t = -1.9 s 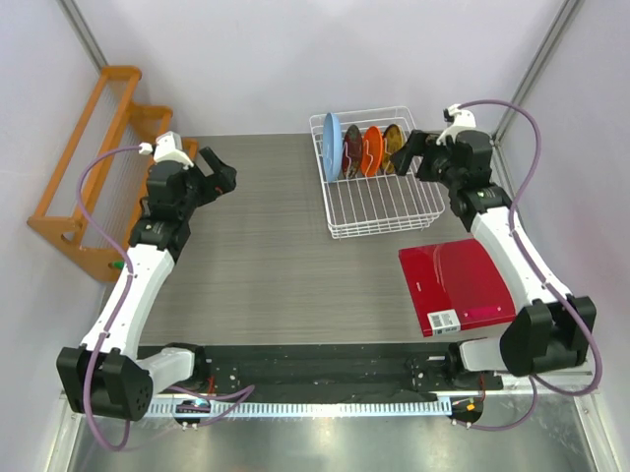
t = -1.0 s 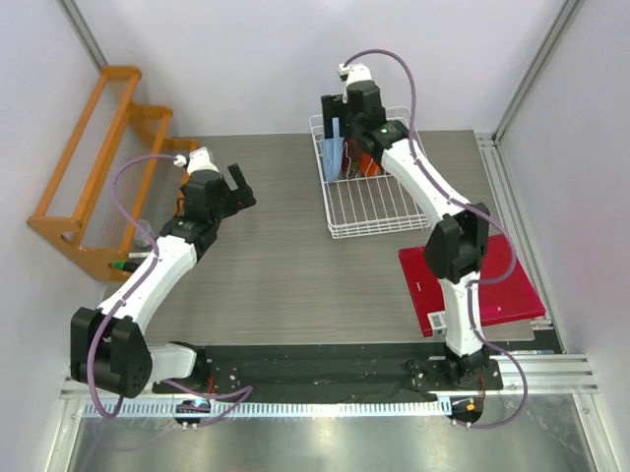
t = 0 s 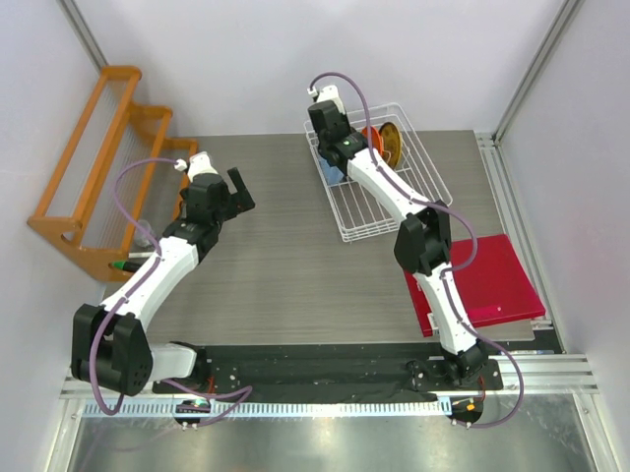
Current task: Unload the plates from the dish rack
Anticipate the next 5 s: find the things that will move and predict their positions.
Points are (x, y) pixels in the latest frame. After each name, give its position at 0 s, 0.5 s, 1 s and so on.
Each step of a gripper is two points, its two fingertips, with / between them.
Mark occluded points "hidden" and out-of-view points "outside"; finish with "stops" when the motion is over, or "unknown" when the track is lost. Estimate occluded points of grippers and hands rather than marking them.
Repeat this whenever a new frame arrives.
light blue plate: (331, 151) hidden hidden hidden (303, 189) (298, 204) (299, 202) (270, 216) (260, 230) (255, 240) (255, 240)
robot's left gripper: (216, 206)/(248, 193) (216, 206)/(247, 194) (217, 207)/(248, 195) (235, 200)/(265, 191) (254, 197)/(280, 190) (262, 203)/(275, 200) (266, 201)/(267, 201) (237, 219)/(238, 219) (223, 243)/(224, 242) (211, 250)/(234, 239) (210, 236)/(236, 223)
robot's right gripper: (342, 135)/(343, 135) (340, 132)/(342, 132) (353, 116)/(354, 116) (361, 119)/(362, 118) (332, 177)/(334, 177) (329, 186)/(330, 186) (328, 185)/(336, 184) (338, 166)/(366, 164) (359, 151)/(386, 151) (350, 146)/(372, 143) (361, 147)/(361, 147)

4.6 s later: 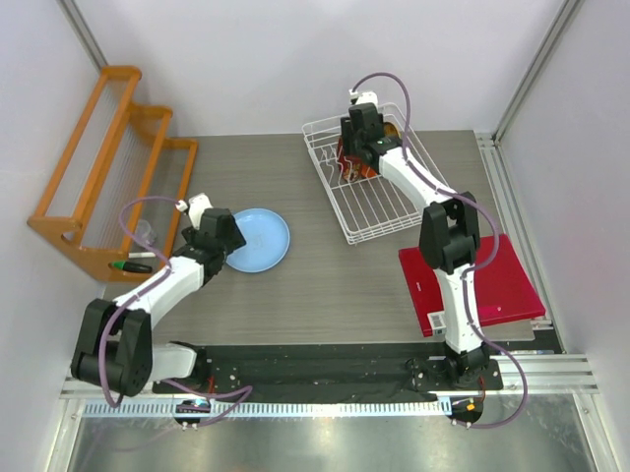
red floral plate: (350, 155) (350, 155) hidden hidden (325, 171) (311, 187) (304, 197) (294, 200) (292, 203) (292, 207) (278, 214)
robot's left gripper: (210, 247)/(235, 235) (210, 236)/(237, 223) (211, 236)/(241, 222) (213, 234)/(243, 220) (237, 224)/(266, 213) (249, 219)/(274, 210) (240, 214)/(266, 205) (247, 215)/(272, 206) (265, 204)/(267, 203) (267, 204)/(267, 204) (258, 206)/(258, 206)
robot's right gripper: (350, 146)/(370, 143) (360, 147)/(361, 147) (356, 144)/(356, 144) (372, 132)/(373, 132) (355, 149)/(356, 149) (323, 190)/(323, 190) (325, 188)/(325, 188) (316, 192)/(316, 192) (310, 198)/(310, 198) (309, 200)/(312, 201) (304, 198)/(314, 200)

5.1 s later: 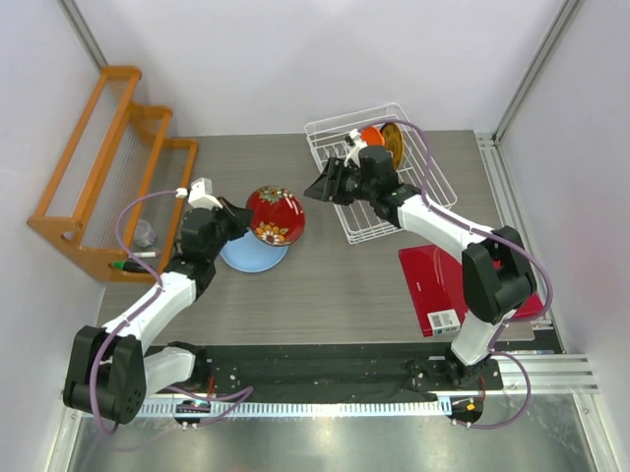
red floral plate: (275, 215) (253, 229) (255, 235) (257, 237) stops
orange plate: (372, 151) (372, 151) (372, 151) (372, 151) (372, 152) (371, 152) (370, 152) hidden (334, 174) (322, 181) (303, 193)
robot's left gripper: (250, 210)/(250, 210) (228, 226)/(229, 225) (232, 232)/(232, 232) (226, 240)/(242, 230) (218, 230)/(245, 216) (219, 230)/(246, 217) (220, 230)/(246, 217) (220, 231)/(247, 218) (237, 220)/(261, 210) (257, 211)/(275, 202) (267, 206)/(278, 199)
robot's right gripper: (307, 193)/(318, 195) (313, 187)/(326, 189) (325, 178)/(338, 179) (357, 151)/(375, 151) (372, 147)/(390, 146) (373, 143)/(390, 142) (379, 143)/(381, 143) (387, 141)/(389, 140) (371, 148)/(373, 148) (328, 194)/(330, 194) (310, 195)/(311, 195)

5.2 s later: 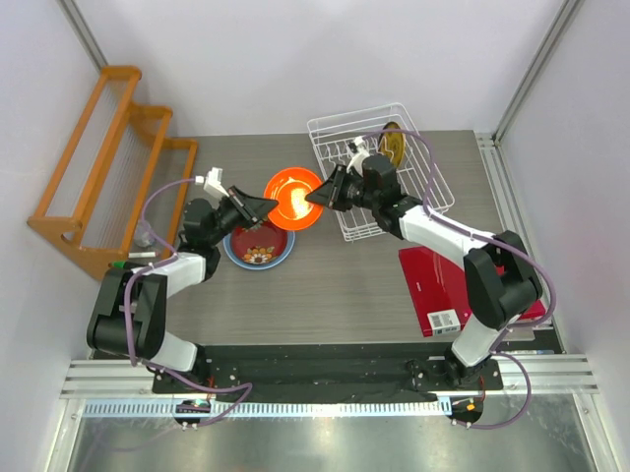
orange plate: (293, 199) (284, 203) (262, 214) (258, 233) (263, 237) stops
yellow patterned plate: (392, 147) (392, 147) (392, 147) (392, 147) (392, 147) (391, 146) (391, 146) hidden (387, 138) (320, 190) (292, 195)
robot's left gripper: (275, 201)/(276, 201) (269, 205)/(270, 205) (240, 220)/(240, 220) (238, 233)/(240, 232) (228, 241)/(249, 229) (224, 234)/(250, 221) (224, 230)/(250, 217) (224, 228)/(251, 216) (237, 216)/(262, 207) (254, 209)/(274, 200) (262, 208)/(275, 202)
robot's right gripper: (307, 199)/(309, 199) (303, 200)/(316, 203) (349, 169)/(367, 172) (377, 136)/(398, 139) (387, 141)/(407, 142) (395, 140)/(413, 140) (400, 143)/(402, 143) (404, 139)/(405, 138) (400, 140)/(401, 140) (335, 192)/(336, 192) (306, 198)/(307, 199)

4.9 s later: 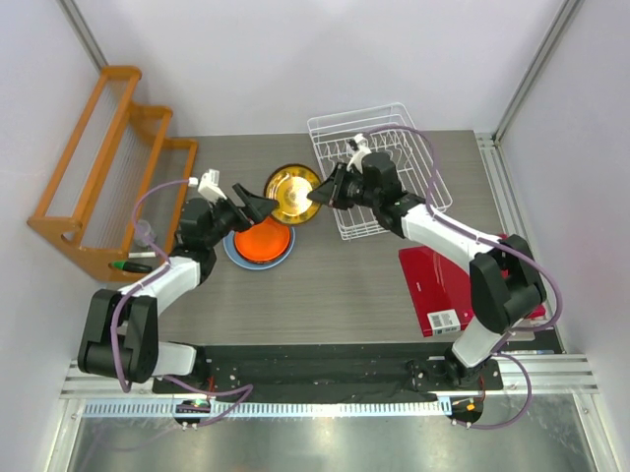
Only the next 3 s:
yellow patterned plate: (293, 194) (288, 199) (269, 205) (263, 221) (262, 235) stops
robot's left gripper: (259, 209)/(277, 201) (271, 202)/(271, 202) (252, 208)/(253, 208) (244, 232)/(245, 232) (239, 238)/(252, 232) (226, 230)/(253, 219) (213, 210)/(244, 200)
robot's right gripper: (310, 196)/(311, 196) (304, 202)/(305, 202) (306, 201)/(322, 204) (331, 187)/(352, 189) (344, 190)/(366, 192) (375, 185)/(401, 188) (414, 202)/(449, 208)

